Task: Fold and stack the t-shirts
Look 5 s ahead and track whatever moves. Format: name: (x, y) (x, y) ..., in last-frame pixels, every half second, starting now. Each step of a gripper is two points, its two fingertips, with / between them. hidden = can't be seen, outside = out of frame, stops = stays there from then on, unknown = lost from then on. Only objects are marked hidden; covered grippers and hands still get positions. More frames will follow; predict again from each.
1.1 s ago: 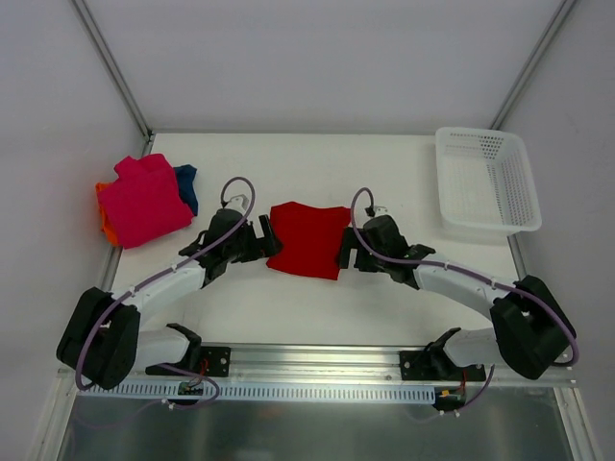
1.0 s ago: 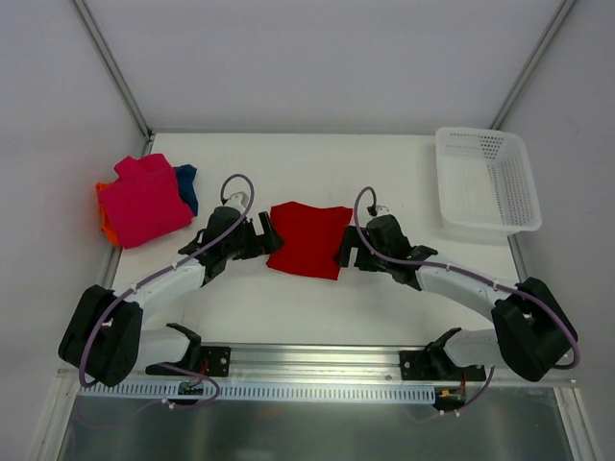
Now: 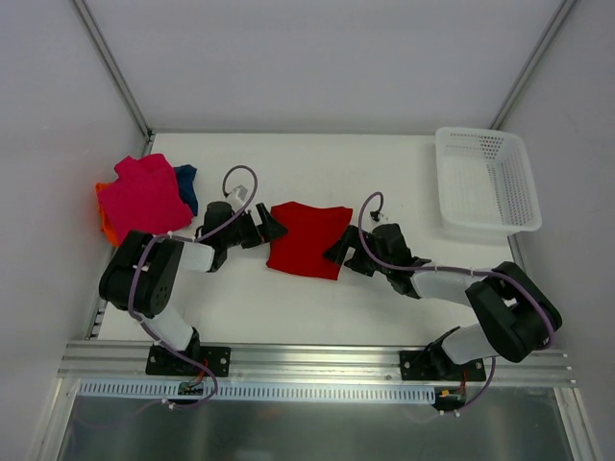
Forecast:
red t-shirt: (307, 240) (307, 240) (308, 240) (307, 239) (303, 238) (302, 240) (302, 248) (284, 247) (250, 236) (205, 213) (175, 186)
robot's left gripper: (267, 235)/(287, 229) (278, 236)/(296, 231) (277, 240)/(297, 236) (284, 239)/(303, 235) (290, 235)/(309, 231) (301, 235)/(310, 232) (307, 241)/(308, 240) (283, 238)/(285, 238) (241, 221)/(244, 221) (197, 201)/(200, 200) (176, 161)/(179, 161)
robot's right gripper: (323, 254)/(344, 262) (325, 253)/(347, 261) (320, 245)/(343, 251) (306, 239)/(328, 245) (299, 241)/(320, 245) (296, 243)/(318, 246) (296, 246)/(318, 249) (319, 249)/(345, 250) (332, 260)/(360, 259) (330, 267)/(356, 264) (328, 269)/(354, 265)

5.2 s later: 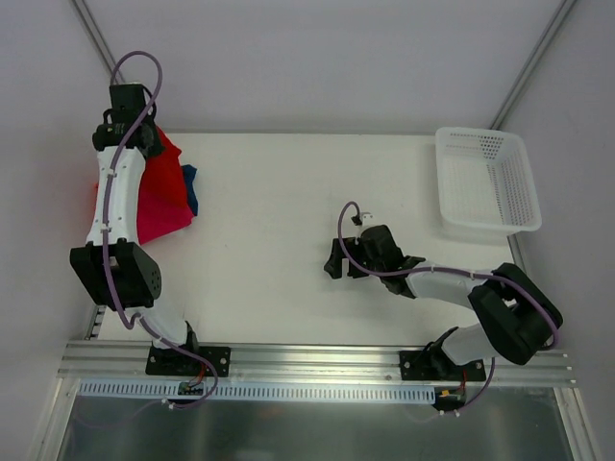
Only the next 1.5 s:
red t-shirt: (160, 173) (157, 192) (154, 207) (150, 209)
robot's left gripper: (148, 151)/(151, 151) (133, 194)/(136, 193) (110, 218)/(141, 202) (104, 157)/(144, 133)

